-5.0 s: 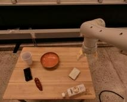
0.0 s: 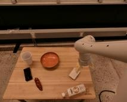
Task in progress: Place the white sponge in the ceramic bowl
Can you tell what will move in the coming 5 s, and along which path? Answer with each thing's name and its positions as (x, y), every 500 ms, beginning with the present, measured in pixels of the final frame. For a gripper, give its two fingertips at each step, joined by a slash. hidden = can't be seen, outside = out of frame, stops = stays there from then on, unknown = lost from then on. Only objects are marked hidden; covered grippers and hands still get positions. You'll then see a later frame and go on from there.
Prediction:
robot's right gripper: (77, 71)/(91, 66) (77, 73)/(91, 68) (78, 74)/(91, 69) (78, 75)/(91, 69) (78, 76)/(90, 70) (77, 77)/(90, 70) (77, 77)/(89, 71) (76, 78)/(88, 71) (76, 78)/(88, 71) stops

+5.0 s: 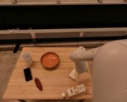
robot's right gripper: (76, 79)/(88, 72) (76, 79)/(88, 73) (77, 79)/(88, 73) (76, 80)/(88, 74) (76, 81)/(88, 75) (76, 81)/(87, 75) (78, 80)/(85, 77) (80, 78)/(81, 77) (78, 73)/(79, 73) (73, 68)/(74, 68) (65, 65)/(66, 65)

